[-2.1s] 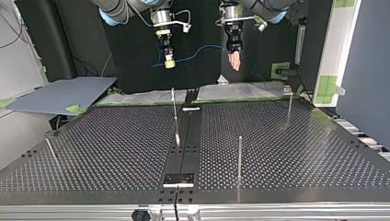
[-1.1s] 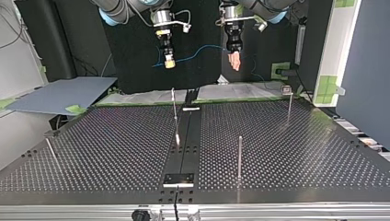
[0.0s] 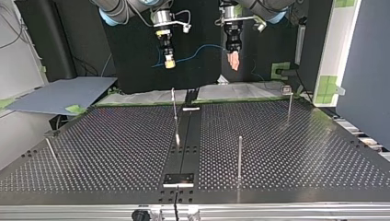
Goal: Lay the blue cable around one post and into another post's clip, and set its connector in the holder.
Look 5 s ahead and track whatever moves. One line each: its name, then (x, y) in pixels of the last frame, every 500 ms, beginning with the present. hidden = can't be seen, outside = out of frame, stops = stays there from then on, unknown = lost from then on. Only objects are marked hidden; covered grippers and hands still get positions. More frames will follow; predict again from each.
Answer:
blue cable: (212, 46) (211, 43) (211, 43) (211, 43) (207, 38) (203, 34) (204, 42) (202, 59) (200, 75) (202, 88) (205, 104)
robot's left gripper: (233, 59) (233, 58) (233, 58) (233, 58) (222, 54) (219, 51) (223, 58) (227, 70) (236, 89) (256, 107) (271, 128)
robot's right gripper: (170, 64) (172, 61) (172, 61) (172, 61) (170, 59) (167, 58) (161, 63) (154, 76) (140, 85) (140, 95) (150, 105)

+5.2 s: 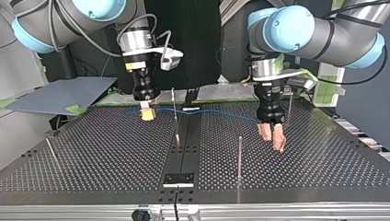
blue cable: (207, 110) (210, 124) (212, 135) (213, 143) (218, 146) (222, 147) (222, 148) (220, 149) (220, 151) (219, 147) (217, 142)
robot's left gripper: (271, 133) (269, 144) (268, 150) (258, 148) (262, 153) (254, 148) (251, 146) (249, 146) (249, 146) (249, 147) (253, 150)
robot's right gripper: (151, 111) (149, 125) (135, 142) (120, 161) (127, 162) (129, 146) (126, 135) (129, 118) (133, 100) (136, 81) (137, 64)

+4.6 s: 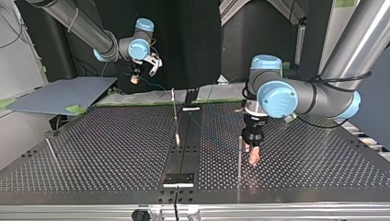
robot's left gripper: (250, 148) (254, 151) (265, 153) (266, 153) (266, 153) (266, 153) (269, 153) (271, 153) (261, 150) (252, 145) (255, 147)
robot's right gripper: (136, 78) (138, 60) (137, 53) (133, 54) (130, 68) (131, 75) (132, 72) stops

